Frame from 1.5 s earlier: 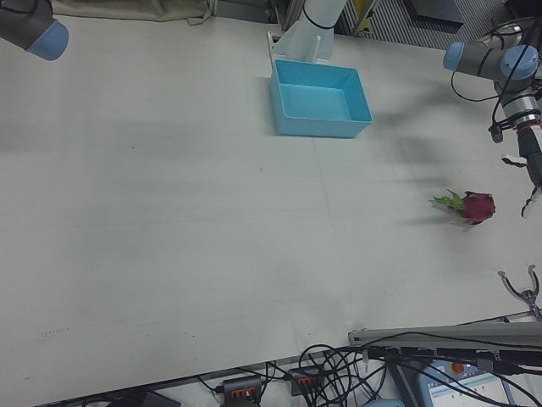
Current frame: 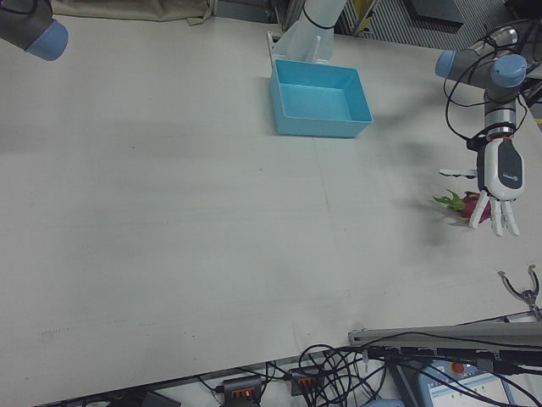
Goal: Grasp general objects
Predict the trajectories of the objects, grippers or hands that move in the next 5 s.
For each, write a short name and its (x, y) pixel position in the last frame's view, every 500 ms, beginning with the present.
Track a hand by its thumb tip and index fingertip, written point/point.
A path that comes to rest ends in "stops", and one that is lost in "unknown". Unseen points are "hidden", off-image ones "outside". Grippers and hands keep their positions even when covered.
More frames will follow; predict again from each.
red dragon fruit: (470, 207) (470, 207) (470, 207) (470, 207) (470, 207) (470, 207) (469, 198) (468, 189) (468, 181) (473, 166) (478, 152)
five-fingered robot hand: (441, 172)/(473, 226) (443, 176)/(474, 229) (446, 180)/(475, 232) (447, 183)/(475, 234) (447, 186)/(473, 235) (447, 186)/(474, 236) (458, 190)/(482, 228) (470, 193)/(491, 220) (482, 196)/(499, 212) (491, 178)/(504, 192) (501, 158)/(510, 172)

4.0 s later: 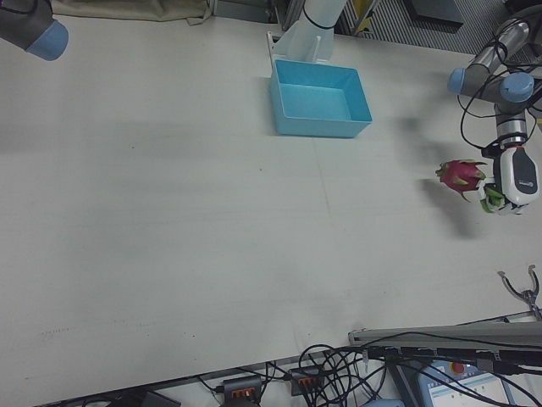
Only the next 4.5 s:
red dragon fruit: (467, 180) (473, 165) (478, 151) (462, 122) (417, 78) (406, 65) (386, 38) (358, 43) (322, 75) (297, 97)
five-fingered robot hand: (483, 197)/(500, 211) (492, 176)/(505, 191) (501, 156)/(510, 170) (485, 122)/(488, 138) (434, 71)/(431, 90) (425, 49)/(421, 70) (408, 21)/(400, 38) (396, 18)/(390, 20) (389, 37)/(390, 13) (384, 49)/(390, 8)

